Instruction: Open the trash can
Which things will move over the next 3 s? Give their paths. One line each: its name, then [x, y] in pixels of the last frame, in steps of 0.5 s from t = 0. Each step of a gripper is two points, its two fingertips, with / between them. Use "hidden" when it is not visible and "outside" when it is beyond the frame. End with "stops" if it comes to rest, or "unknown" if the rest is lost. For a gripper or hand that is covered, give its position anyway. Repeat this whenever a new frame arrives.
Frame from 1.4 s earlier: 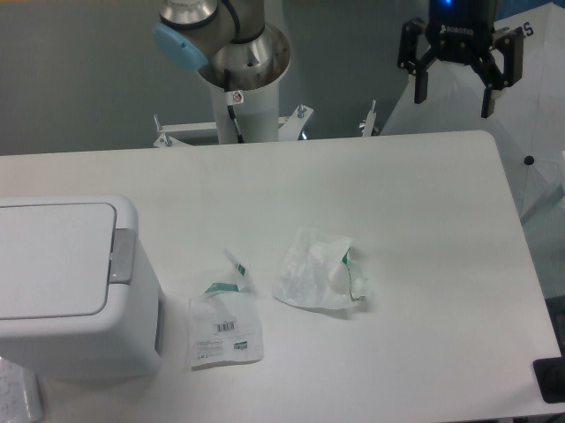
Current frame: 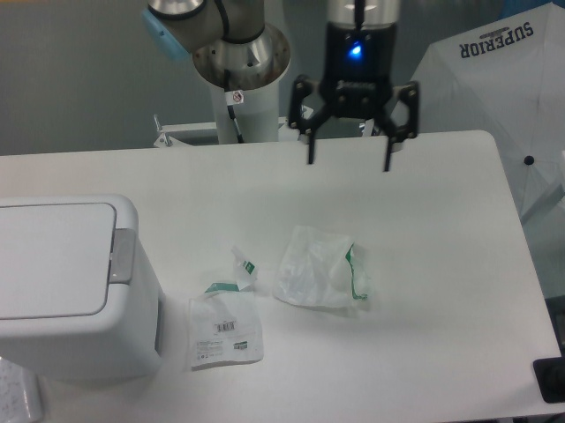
gripper: [385, 167]/[316, 161] [285, 203]/[215, 196] [216, 249]/[144, 240] [194, 264]/[124, 254] [192, 269]/[122, 259] [197, 271]/[128, 262] [198, 271]/[130, 263]

